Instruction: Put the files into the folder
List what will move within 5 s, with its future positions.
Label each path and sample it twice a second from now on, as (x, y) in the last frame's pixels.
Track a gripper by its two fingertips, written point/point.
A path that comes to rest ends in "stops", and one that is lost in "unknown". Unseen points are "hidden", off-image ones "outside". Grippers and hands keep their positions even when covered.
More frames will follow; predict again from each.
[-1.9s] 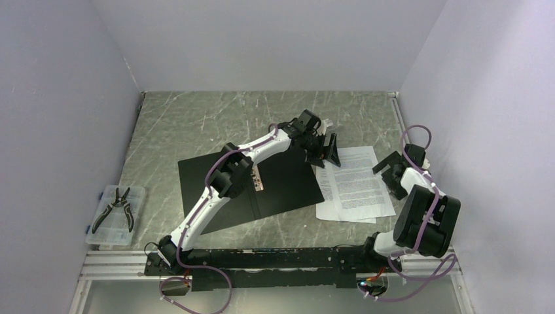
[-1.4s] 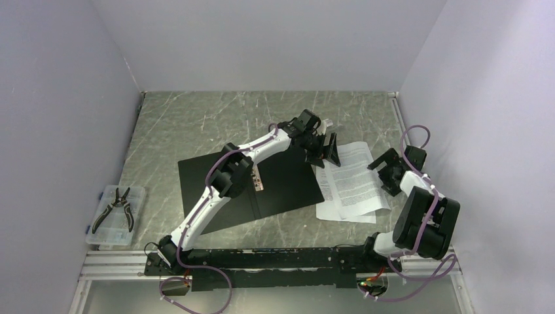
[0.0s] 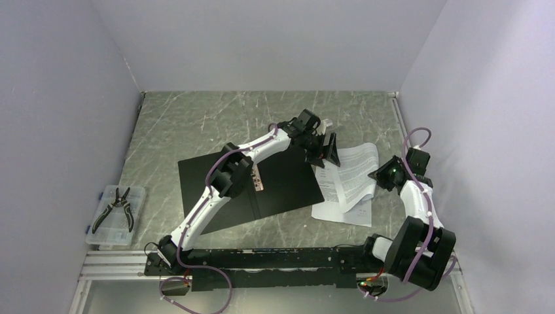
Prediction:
white sheet with dense text: (355, 177) (362, 155) (357, 139) (330, 127) (306, 126) (303, 126) (303, 127) (296, 122) (298, 122) (297, 129) (294, 134)
robot's left gripper: (324, 167)/(339, 165) (319, 163)/(335, 160) (314, 143)/(328, 137) (301, 152)/(311, 142) (298, 150)/(302, 139) (296, 143)/(297, 140) (295, 144)/(295, 144) (288, 131)/(288, 131) (286, 136)/(286, 136) (280, 143)/(280, 143) (272, 154)/(272, 154)
robot's right gripper: (370, 174)/(371, 176) (374, 153)/(376, 155) (370, 138)/(371, 140) (344, 124)/(345, 126) (323, 124)/(325, 125) (324, 125)/(325, 126) (324, 127)/(327, 130) (312, 133)/(319, 141) (315, 130)/(310, 139) (327, 131)/(317, 136) (339, 133)/(323, 134)

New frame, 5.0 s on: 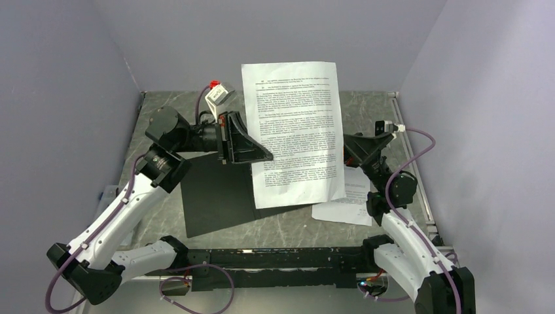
white sheet with dense text: (294, 134) (298, 136) (298, 134) (297, 136) (298, 142) (296, 144) (297, 143) (296, 142) (295, 139) (300, 152) (293, 159)
robot's left gripper: (273, 155)/(273, 155) (272, 156)/(272, 156) (272, 158)/(272, 158) (272, 158)/(272, 158) (271, 163)/(271, 163) (271, 163)/(271, 163) (271, 163)/(271, 163) (271, 162)/(271, 162) (251, 160)/(264, 164) (211, 190)/(235, 184) (212, 200)/(232, 190)
robot's right gripper: (339, 134)/(323, 134) (348, 137)/(326, 134) (358, 141)/(332, 133) (344, 142)/(327, 133) (325, 148)/(324, 142) (320, 156)/(320, 153) (318, 153)/(317, 151) (313, 150)/(313, 150) (308, 145)/(308, 145) (303, 152)/(303, 152) (295, 157)/(295, 157)

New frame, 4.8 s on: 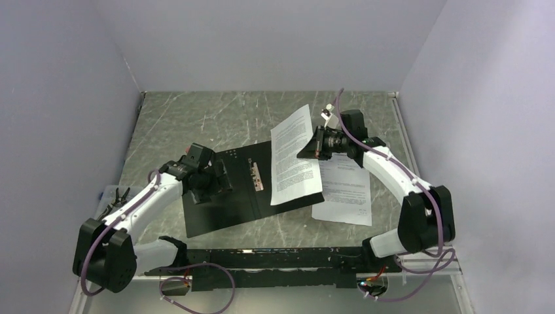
white sheet with dense text: (295, 157) (289, 164) (283, 161) (282, 162) (285, 161) (287, 162) (284, 166) (283, 167) (283, 171) stops
robot's right gripper: (298, 155)/(298, 155) (291, 160)/(291, 160) (287, 157)/(287, 157) (287, 158)/(287, 158) (292, 156)/(292, 156) (290, 158)/(290, 158) (287, 161)/(287, 161) (287, 163)/(287, 163) (289, 168)/(289, 168) stops

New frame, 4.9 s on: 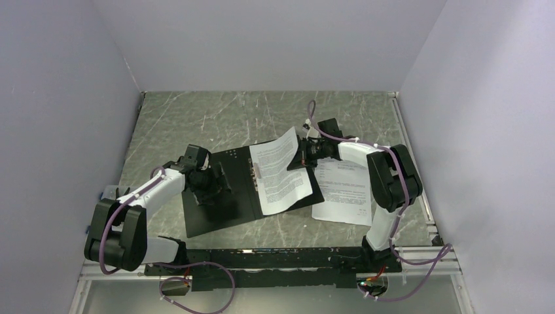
robot's left gripper: (214, 202)/(232, 192) (214, 202)/(232, 192) (215, 202)/(233, 192) (215, 202)/(233, 193) (215, 202)/(233, 193) (215, 202)/(233, 193) (233, 183)/(252, 176) (291, 160)/(311, 158) (317, 160)/(334, 160) (317, 165)/(334, 165) (317, 165)/(333, 165)
robot's right gripper: (288, 169)/(288, 169) (291, 169)/(291, 169) (291, 170)/(294, 171) (291, 165)/(298, 167) (295, 162)/(304, 163) (308, 153)/(325, 155) (340, 156)/(362, 163) (358, 168)/(379, 182) (360, 173)/(378, 188) (357, 178)/(373, 194) (353, 170)/(364, 185)

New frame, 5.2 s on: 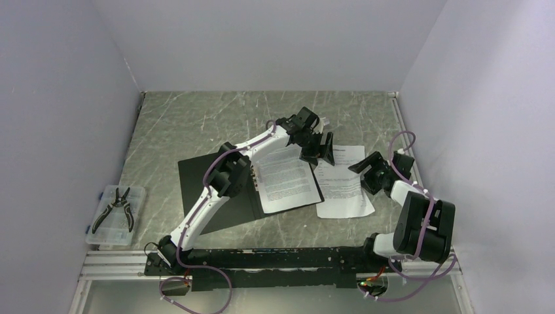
white form sheet with title: (342, 182) (341, 181) (348, 175) (359, 159) (356, 144) (346, 141) (341, 138) (334, 136) (317, 131) (318, 133) (312, 138)
robot's left gripper: (317, 165)/(333, 165) (317, 165)/(333, 165) (319, 166)/(335, 166) (323, 169)/(337, 167) (327, 148)/(335, 142) (325, 145)/(330, 140) (323, 145)/(323, 145) (320, 141)/(320, 141) (309, 137)/(309, 137) (301, 138)/(301, 138) (291, 144)/(291, 144)
robot's right gripper: (350, 168)/(359, 182) (352, 181)/(352, 182) (363, 176)/(363, 176) (375, 160)/(375, 160) (374, 149)/(374, 149) (366, 143)/(366, 143) (363, 140)/(363, 140) (355, 137)/(362, 143) (342, 137)/(346, 144) (338, 133)/(332, 137) (341, 138)/(332, 139)

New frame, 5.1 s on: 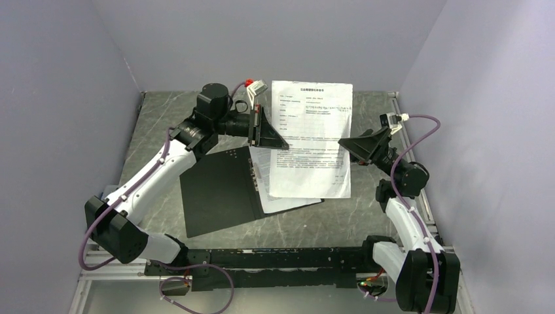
white form sheet with title: (310, 140) (306, 141) (304, 141) (305, 143) (309, 146) (299, 157) (288, 163) (282, 167) (281, 171) stops
robot's left gripper: (288, 146)/(288, 146) (282, 148)/(282, 148) (281, 148)/(281, 148) (264, 149)/(273, 149) (230, 174)/(247, 171) (219, 193)/(241, 189) (219, 200)/(240, 196) stops
robot's right gripper: (339, 139)/(332, 140) (331, 139)/(330, 139) (323, 140)/(323, 140) (323, 134)/(323, 134) (318, 139)/(318, 139) (304, 149)/(304, 149) (293, 152)/(293, 152) (289, 154)/(289, 154) (289, 160)/(289, 160) (289, 163)/(289, 163) (288, 162)/(292, 164)

